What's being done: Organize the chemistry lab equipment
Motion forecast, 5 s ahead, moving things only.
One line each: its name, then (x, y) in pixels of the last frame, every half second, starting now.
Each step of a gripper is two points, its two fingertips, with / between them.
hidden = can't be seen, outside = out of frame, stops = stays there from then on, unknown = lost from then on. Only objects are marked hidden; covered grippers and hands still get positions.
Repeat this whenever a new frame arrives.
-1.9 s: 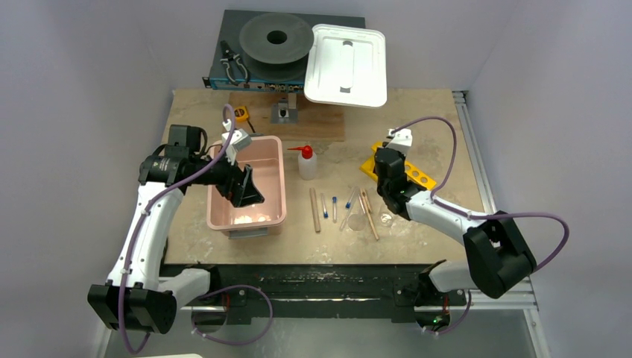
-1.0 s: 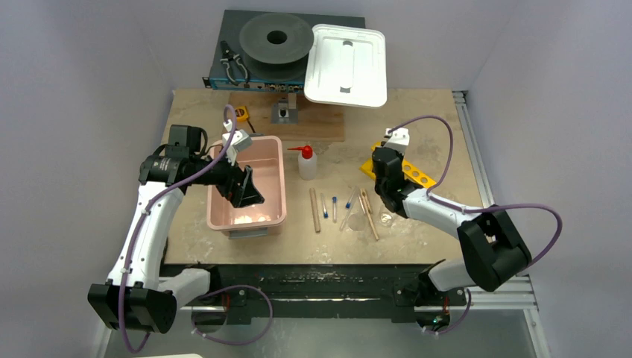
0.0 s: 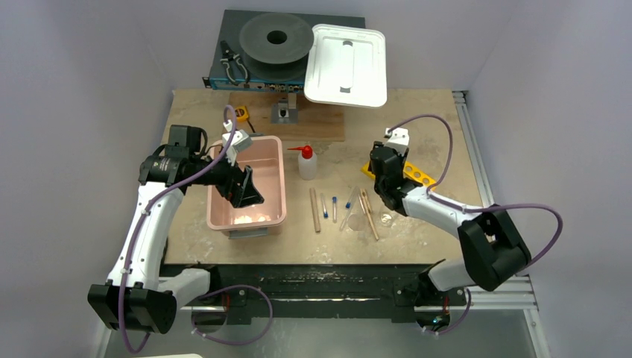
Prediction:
robot's left gripper: (249, 180)/(264, 199) (249, 180)/(264, 198) (248, 179)/(263, 198) (250, 177)/(265, 194) (251, 174)/(266, 191) (251, 171)/(266, 188) (251, 171)/(266, 188) (250, 169)/(265, 187) stops
robot's right gripper: (378, 156)/(392, 159) (355, 173)/(363, 173) (352, 195)/(358, 195) (344, 195)/(349, 195) (338, 195)/(344, 195) (355, 197)/(358, 197) (348, 213)/(351, 213) (344, 201)/(348, 201) (360, 194)/(365, 195) (361, 199)/(366, 200) (359, 202)/(367, 202)

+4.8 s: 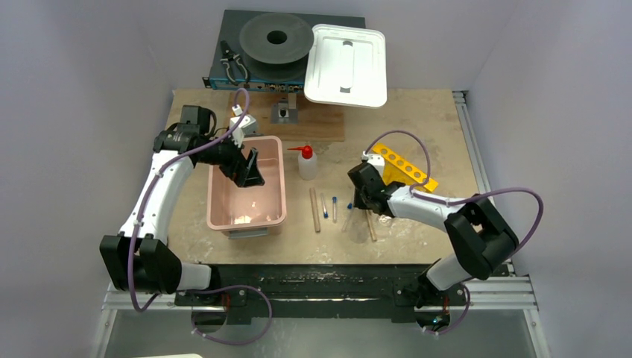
clear glass test tube: (364, 206) hidden hidden hidden hidden hidden (330, 154) (293, 158) (276, 156) stops
robot's left gripper: (249, 165)/(264, 181) (249, 166)/(264, 182) (248, 165)/(264, 182) (248, 165)/(264, 182) (248, 165)/(263, 182) (250, 166)/(265, 183) (264, 163)/(277, 177) (276, 156)/(282, 170) (280, 161)/(284, 174) (281, 161)/(282, 167) (280, 159)/(282, 164)
robot's right gripper: (358, 200)/(364, 200) (358, 201)/(366, 201) (359, 205)/(365, 205) (361, 203)/(368, 203) (362, 205)/(368, 205) (361, 201)/(363, 201) (332, 154)/(334, 154) (294, 157)/(295, 156) (275, 152)/(276, 152) stops

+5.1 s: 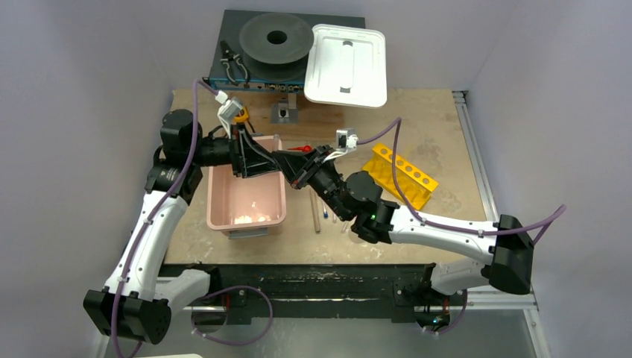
robot's left gripper: (280, 161)/(281, 165) (279, 164)/(279, 166) (277, 169)/(278, 171) (277, 172)/(277, 174) (276, 175)/(276, 177) (266, 163)/(277, 181) (256, 176)/(271, 192) stops
robot's right gripper: (273, 152)/(275, 152) (268, 155)/(275, 153) (270, 147)/(280, 140) (269, 162)/(278, 154) (268, 160)/(269, 159) (331, 153)/(334, 153) (400, 179)/(403, 180) (413, 177)/(415, 179) stops

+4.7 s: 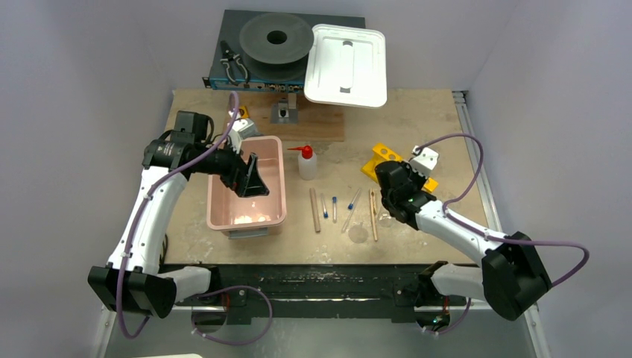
pink plastic bin: (247, 184) (247, 184) (247, 184) (247, 184) (247, 184) (247, 184) (246, 184) (254, 185) (262, 186) stops
wash bottle with red nozzle: (307, 163) (307, 163) (307, 163) (307, 163) (307, 163) (307, 163) (307, 163) (300, 151) (292, 139) (266, 162) (256, 174)
robot's left gripper: (254, 175)/(269, 191) (252, 175)/(268, 191) (251, 174)/(266, 190) (250, 174)/(266, 190) (244, 172)/(261, 187) (212, 175)/(234, 182) (208, 182)/(230, 193) (212, 189)/(230, 200) (226, 195)/(237, 205) (222, 193)/(236, 206) (221, 192)/(237, 207)
robot's right gripper: (416, 172)/(418, 174) (415, 175)/(417, 176) (414, 174)/(419, 177) (411, 171)/(420, 175) (371, 160)/(389, 164) (304, 162)/(325, 155) (297, 157)/(316, 150) (314, 152)/(321, 149) (314, 128)/(322, 125) (264, 154)/(272, 151) (255, 167)/(262, 164)

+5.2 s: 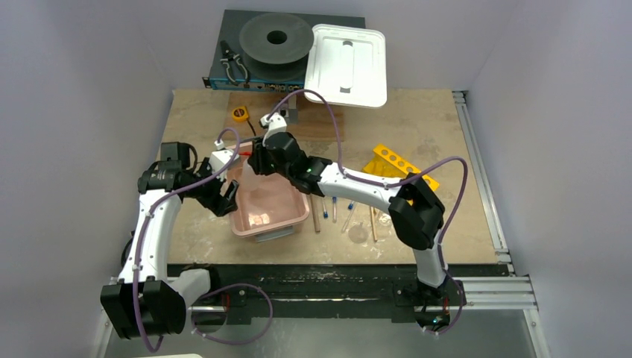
small glass flask: (386, 219) (386, 219) (386, 219) hidden hidden hidden hidden hidden hidden (278, 182) hidden
robot's left gripper: (221, 192)/(237, 207) (220, 191)/(237, 207) (219, 188)/(236, 204) (216, 182)/(235, 199) (215, 183)/(234, 200) (215, 184)/(234, 201) (205, 178)/(227, 190) (199, 177)/(220, 189) stops
robot's right gripper: (251, 160)/(259, 157) (265, 154)/(282, 148) (360, 175)/(375, 176) (377, 209)/(392, 211) (384, 208)/(386, 209) (379, 174)/(382, 175) (279, 160)/(281, 160) (264, 181)/(266, 180) (264, 176)/(277, 169) (244, 146)/(262, 138) (234, 158)/(248, 150)

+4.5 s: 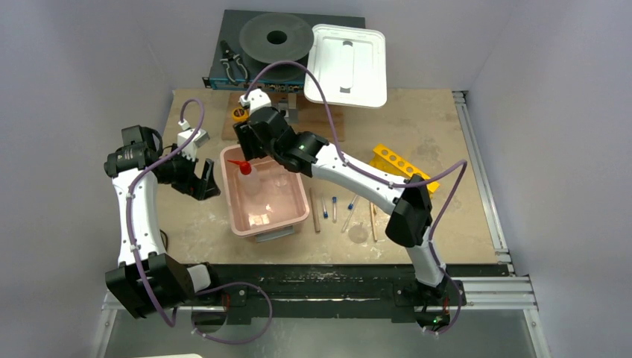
wash bottle with red nozzle: (248, 178) (248, 178) (248, 178) (253, 183) (265, 195) (275, 205) stops
clear plastic funnel: (357, 233) (357, 233) (357, 233) (357, 233) (357, 233) (357, 233) (357, 233) (357, 233) (357, 233) (357, 233) (330, 200)
robot's right gripper: (243, 146)/(261, 138) (234, 159)/(247, 151) (241, 167)/(248, 162) (251, 173)/(255, 169) (261, 198)/(267, 192) (259, 213)/(270, 202) (321, 170)/(333, 168) (353, 216)/(377, 214) (350, 224)/(369, 222) (359, 221)/(361, 221) (346, 193)/(348, 192)

